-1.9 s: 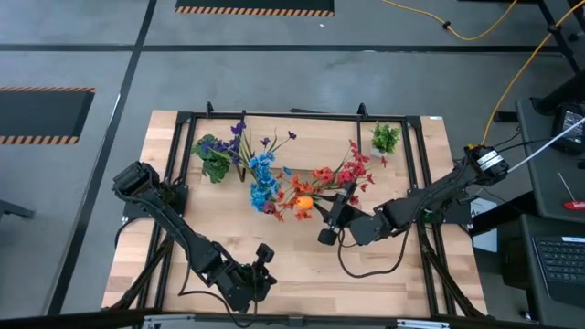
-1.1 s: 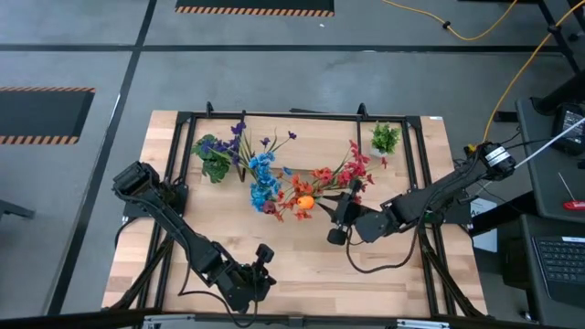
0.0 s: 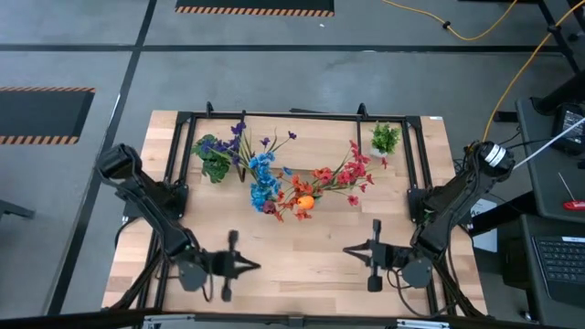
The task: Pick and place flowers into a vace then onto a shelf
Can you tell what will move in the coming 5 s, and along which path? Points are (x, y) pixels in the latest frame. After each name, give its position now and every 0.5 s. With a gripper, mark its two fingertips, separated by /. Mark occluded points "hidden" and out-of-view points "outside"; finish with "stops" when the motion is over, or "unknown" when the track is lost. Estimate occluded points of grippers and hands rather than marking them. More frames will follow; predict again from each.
white vase with red and orange flowers: (321, 185) (321, 185) (321, 185) (321, 185) (321, 185) (321, 184) (321, 184) (322, 185) (323, 186) (324, 187) (339, 184)
robot's left gripper: (262, 269)/(262, 269) (250, 239)/(250, 239) stops
robot's right gripper: (344, 251)/(344, 250) (340, 246)/(341, 245) (333, 233)/(335, 224) (329, 226)/(332, 212) (321, 213)/(328, 197) (310, 201)/(319, 187) (308, 196)/(317, 183) (301, 196)/(310, 182) (304, 193)/(313, 182) (306, 193)/(310, 186) (313, 192)/(318, 184)

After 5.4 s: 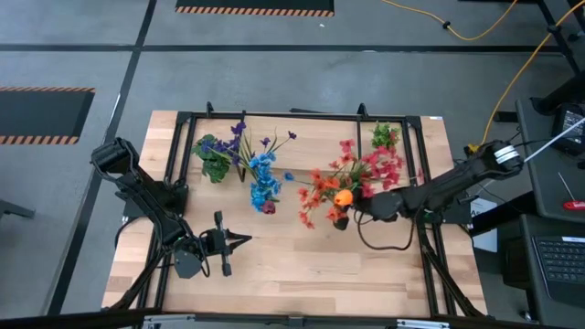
white vase with red and orange flowers: (350, 182) (370, 168) (368, 152) (365, 133) (362, 120) (357, 111) (357, 112) (357, 113) (356, 114) (356, 116) (356, 119)
robot's right gripper: (321, 191)/(325, 183) (332, 180)/(336, 171) (334, 160)/(339, 152) (332, 146)/(336, 138) (334, 134)/(339, 127) (330, 129)/(334, 123) (332, 129)/(337, 123) (330, 131)/(338, 121) (330, 131)/(339, 121) (335, 132)/(343, 121) (334, 141)/(341, 130)

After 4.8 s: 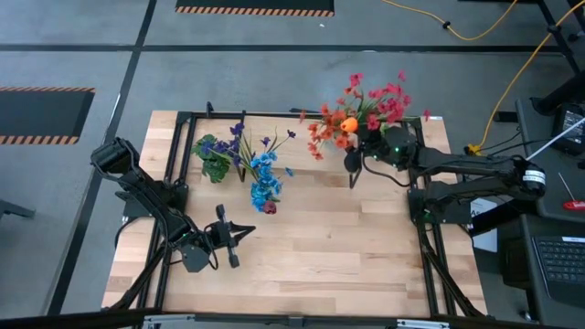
robot's left gripper: (256, 228)/(256, 228) (256, 228)/(256, 228) (256, 228)/(256, 228) (256, 228)/(256, 228) (256, 228)/(256, 228) (256, 228)/(256, 230) (254, 221)/(258, 234) (251, 213)/(258, 229) (258, 200)/(266, 216) (253, 190)/(263, 203) (256, 185)/(265, 198)
robot's right gripper: (335, 137)/(343, 126) (335, 141)/(343, 129) (346, 147)/(353, 136) (347, 172)/(347, 171) (340, 207)/(340, 207) (341, 216)/(341, 215) stops

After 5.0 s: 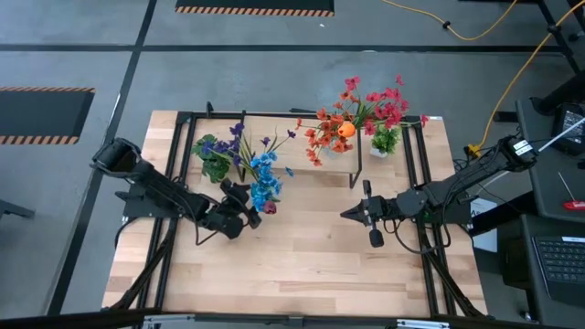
teal vase with blue and purple flowers: (256, 169) (255, 168) (255, 167) (257, 174) (260, 181) (262, 187) (254, 181) (245, 174) (244, 158) (247, 134) (255, 115)
robot's left gripper: (256, 185)/(265, 198) (257, 184)/(267, 196) (258, 182)/(267, 193) (260, 185)/(266, 192) (261, 188)/(266, 195) (266, 204)/(270, 211) (271, 209)/(274, 217) (264, 199)/(266, 208) (258, 182)/(261, 191) (261, 161)/(264, 170) (264, 145)/(268, 152)
robot's right gripper: (341, 216)/(341, 216) (341, 216)/(341, 216) (341, 216)/(341, 216) (341, 216)/(341, 216) (341, 216)/(341, 216) (341, 216)/(341, 216) (341, 216)/(341, 216) (341, 216)/(341, 216) (341, 216)/(341, 216) (339, 209)/(339, 208) (337, 198)/(337, 198)

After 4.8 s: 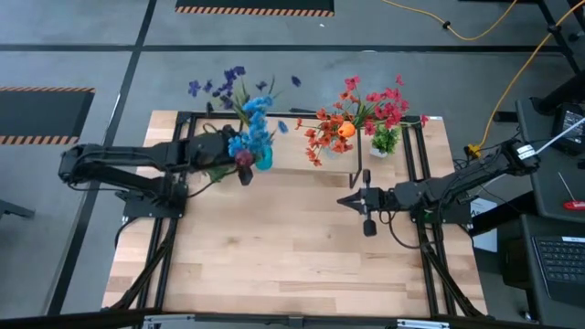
teal vase with blue and purple flowers: (250, 120) (262, 109) (269, 104) stops
robot's left gripper: (261, 147)/(265, 155) (271, 139)/(274, 147) (273, 130)/(277, 138) (273, 129)/(277, 137) (273, 129)/(277, 138) (267, 126)/(273, 138) (258, 140)/(262, 152) (250, 164)/(250, 164) (234, 179)/(235, 179) (232, 177)/(232, 177) (231, 171)/(231, 171)
robot's right gripper: (337, 202)/(337, 202) (336, 192)/(336, 191) (335, 179)/(335, 179) (335, 180)/(335, 179) (335, 180)/(335, 179) (335, 180)/(335, 179) (335, 180)/(335, 179) (337, 181)/(337, 181) (345, 180)/(345, 179) (367, 181)/(367, 181) (371, 184)/(371, 183)

